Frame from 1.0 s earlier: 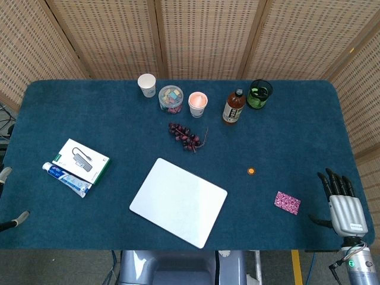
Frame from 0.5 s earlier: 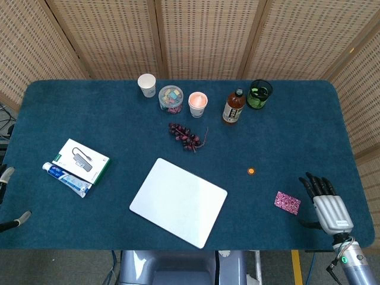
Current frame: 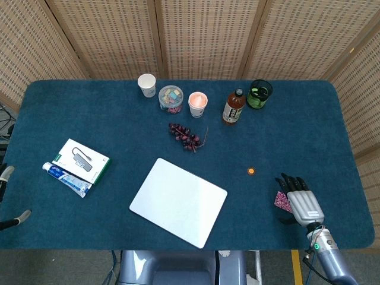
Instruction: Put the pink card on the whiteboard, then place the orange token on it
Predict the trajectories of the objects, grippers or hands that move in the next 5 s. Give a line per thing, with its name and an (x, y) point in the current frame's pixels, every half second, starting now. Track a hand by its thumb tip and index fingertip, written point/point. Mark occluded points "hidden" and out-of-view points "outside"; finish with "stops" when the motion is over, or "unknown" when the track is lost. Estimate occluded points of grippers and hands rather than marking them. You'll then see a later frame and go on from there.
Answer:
pink patterned card: (287, 203) (287, 203) (287, 203) (285, 204) (276, 199) (243, 187) (207, 192) stops
right robot hand: (278, 219)/(275, 179) (275, 217)/(278, 185) (282, 215)/(287, 189) (283, 213)/(289, 194) (275, 209)/(279, 189) (245, 198)/(245, 176) (209, 202)/(207, 169) (224, 191)/(223, 159) (249, 179)/(251, 159) (251, 178)/(254, 161) (250, 177)/(252, 165)

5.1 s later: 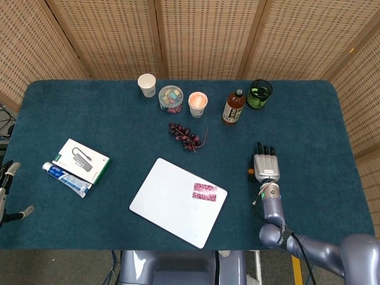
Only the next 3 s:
round orange token: (251, 171) (252, 173) (223, 179) (205, 188) stops
right robot hand: (250, 177)/(251, 166) (251, 178)/(252, 167) (224, 186)/(224, 173) (207, 197)/(205, 177) (209, 200)/(205, 165) (228, 194)/(223, 155) (272, 191)/(275, 150)

